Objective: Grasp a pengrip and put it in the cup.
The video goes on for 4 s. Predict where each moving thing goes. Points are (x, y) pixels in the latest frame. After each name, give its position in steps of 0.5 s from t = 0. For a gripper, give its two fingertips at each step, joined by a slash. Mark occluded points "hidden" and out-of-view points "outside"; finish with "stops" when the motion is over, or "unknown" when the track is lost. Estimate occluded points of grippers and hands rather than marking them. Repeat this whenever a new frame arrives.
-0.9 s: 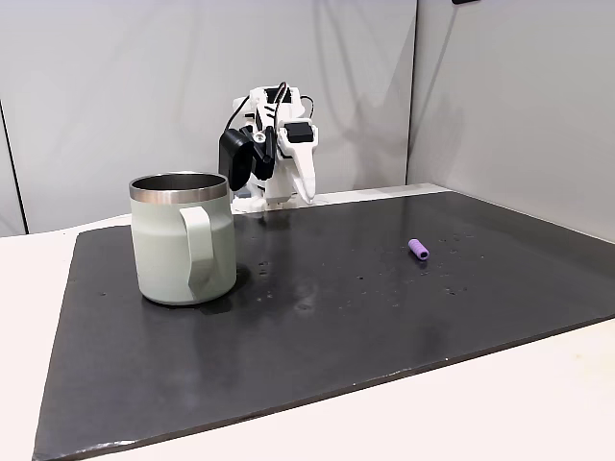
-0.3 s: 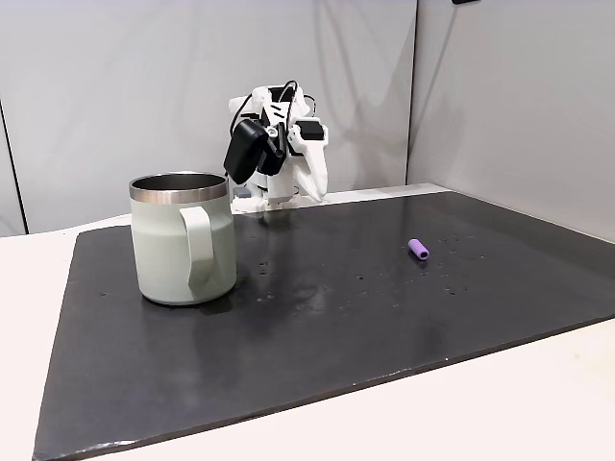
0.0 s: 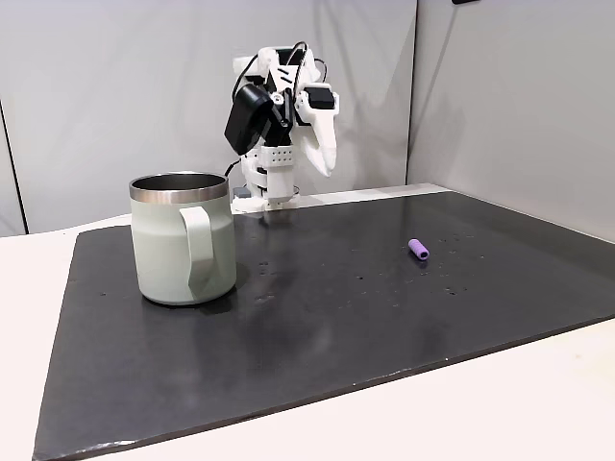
purple pen grip: (418, 250) (418, 250) (418, 250) (418, 250) (417, 250) (401, 229) (330, 133) (205, 109) (162, 160)
white robot gripper: (328, 176)/(331, 170) (371, 210)/(380, 206) (402, 232)/(433, 233) (402, 247)/(432, 250) (405, 253)/(428, 255) (394, 234)/(409, 234) (329, 138)/(335, 134) (206, 118)/(204, 109) (164, 170)/(160, 163)

